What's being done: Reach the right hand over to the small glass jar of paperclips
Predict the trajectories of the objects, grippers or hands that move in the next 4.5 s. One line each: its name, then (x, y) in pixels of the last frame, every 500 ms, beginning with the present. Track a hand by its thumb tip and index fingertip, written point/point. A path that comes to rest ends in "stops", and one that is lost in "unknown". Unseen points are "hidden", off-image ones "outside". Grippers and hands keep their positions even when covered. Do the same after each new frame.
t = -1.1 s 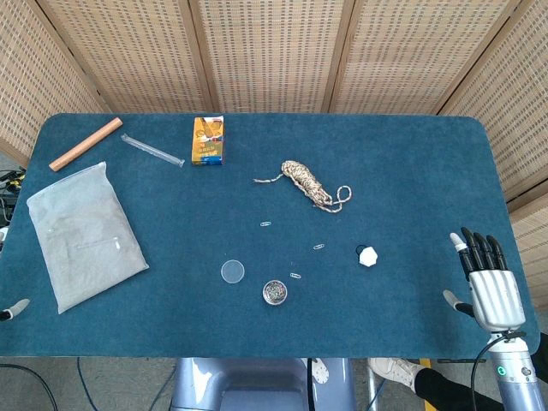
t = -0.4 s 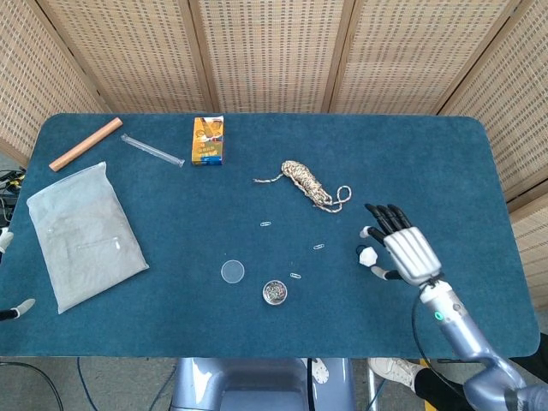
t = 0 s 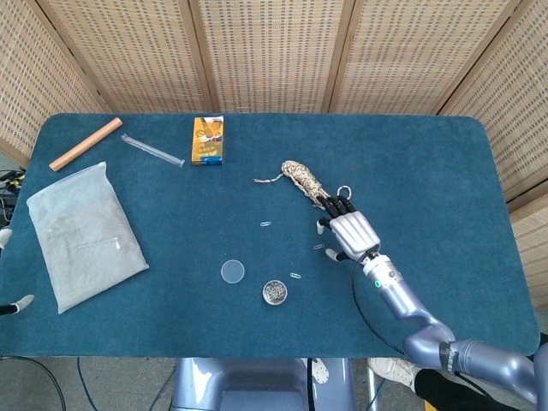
right robot hand: (328, 251)/(320, 231) (319, 248)/(314, 235) (317, 250)/(313, 241) (318, 249)/(314, 241) (317, 249)/(315, 244) (311, 248)/(309, 244) (287, 268)/(285, 264) (268, 291)/(264, 287) (271, 292)/(267, 286) (277, 298)/(265, 282)

